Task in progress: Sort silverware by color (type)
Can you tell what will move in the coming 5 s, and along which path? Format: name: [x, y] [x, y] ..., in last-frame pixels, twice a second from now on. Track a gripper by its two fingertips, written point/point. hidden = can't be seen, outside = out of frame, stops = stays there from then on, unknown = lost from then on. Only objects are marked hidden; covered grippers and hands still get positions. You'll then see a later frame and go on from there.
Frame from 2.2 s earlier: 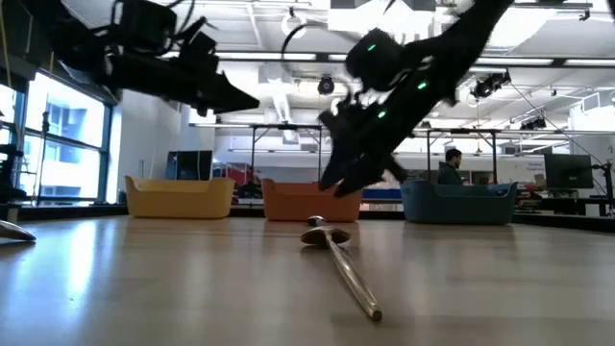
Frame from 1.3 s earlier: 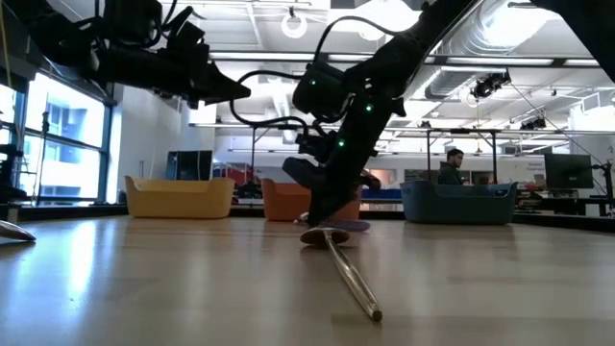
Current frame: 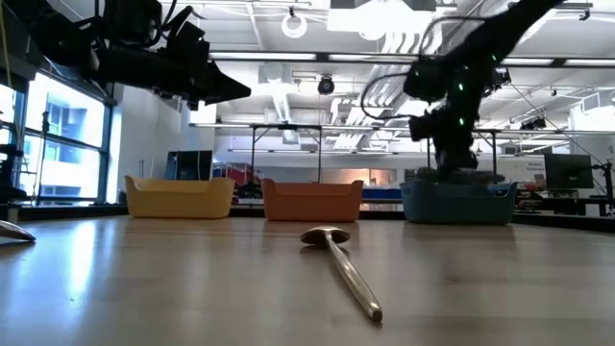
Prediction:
spoon with gray-purple handle: [458, 176] [459, 192] hidden hidden hidden hidden hidden hidden hidden hidden hidden
spoon with gray-purple handle: hidden hidden hidden hidden hidden hidden hidden [604, 245] [577, 232] [571, 236] [568, 237]
robot's right gripper: [441, 176]/[441, 176] [437, 193]/[437, 193] [435, 183]/[436, 180] [409, 129]/[409, 129] [531, 157]/[531, 157] outside outside outside [594, 233]/[594, 233] [505, 184]/[505, 184] [559, 202]/[564, 201]

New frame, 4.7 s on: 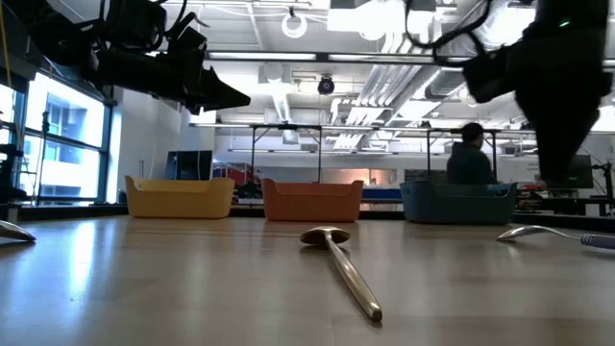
spoon with gray-purple handle: [569, 237] [567, 237] [531, 218] [488, 196] [455, 179] hidden hidden hidden hidden hidden hidden
robot's left gripper: [250, 102]/[251, 101] [251, 101]/[251, 100] [251, 101]/[251, 100] [251, 101]/[251, 100] [251, 101]/[251, 100] [251, 101]/[251, 100] [250, 106]/[250, 106] [251, 105]/[251, 105] [294, 143]/[293, 142] [327, 169]/[312, 172] [349, 236]/[318, 252]
robot's right gripper: [546, 182]/[547, 183] [555, 235]/[560, 231] [542, 250]/[542, 249] [460, 169]/[460, 169] [432, 164]/[432, 164] [447, 200]/[446, 200] [448, 181]/[448, 178] [406, 141]/[406, 141] [398, 112]/[398, 112] [399, 117]/[400, 117] [405, 130]/[405, 130]

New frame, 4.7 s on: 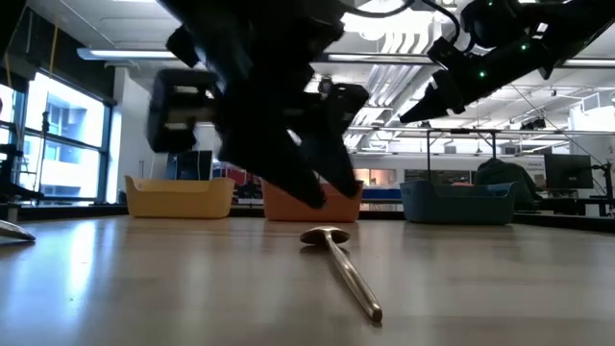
gold spoon: [343, 265] [335, 253] [326, 240] [324, 207] [322, 169] [315, 181] hidden hidden hidden hidden hidden
robot's left gripper: [346, 194]/[315, 203] [336, 246]/[313, 258] [285, 248]/[284, 248] [286, 182]/[286, 182] [309, 156]/[309, 156] [298, 190]/[298, 190] [293, 193]/[295, 194] [288, 153]/[289, 153] [236, 132]/[236, 132] [89, 124]/[90, 123] outside
robot's right gripper: [401, 119]/[401, 119] [407, 134]/[407, 134] [404, 128]/[404, 128] [401, 119]/[401, 119] [401, 120]/[401, 120] [402, 121]/[402, 121] [402, 121]/[402, 121] [399, 114]/[399, 114] [394, 92]/[394, 92] stops

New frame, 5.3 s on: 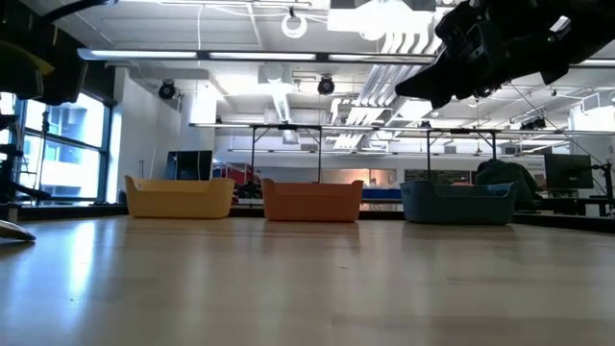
silver spoon: [13, 232] [44, 227] [93, 208] [141, 188] [180, 173] hidden hidden hidden hidden hidden hidden
robot's left gripper: outside outside [151, 151]/[151, 151] [200, 147]/[200, 147] [192, 182]/[192, 182] [191, 200]/[191, 202] [223, 168]/[223, 168] [236, 122]/[236, 122] [206, 113]/[206, 113] [184, 92]/[184, 92] [176, 76]/[176, 76]
robot's right gripper: [396, 90]/[396, 90] [396, 90]/[396, 90] [397, 94]/[397, 94] [398, 96]/[397, 96] [392, 88]/[392, 88] [388, 83]/[388, 83] [390, 92]/[390, 92] [410, 101]/[410, 101] [447, 112]/[447, 112] [468, 102]/[468, 102] [469, 99]/[469, 99]

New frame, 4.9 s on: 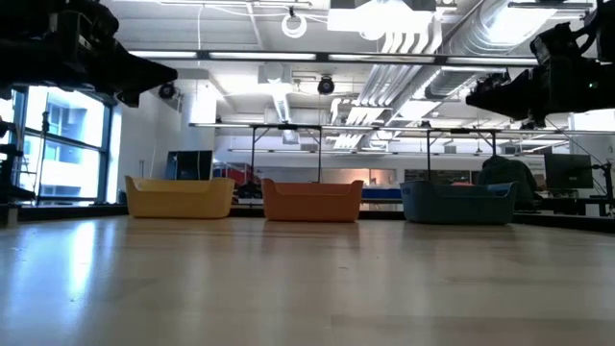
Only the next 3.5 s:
robot's left gripper: [177, 76]/[177, 76] [176, 84]/[176, 84] [169, 93]/[169, 92] [171, 101]/[171, 100] stops

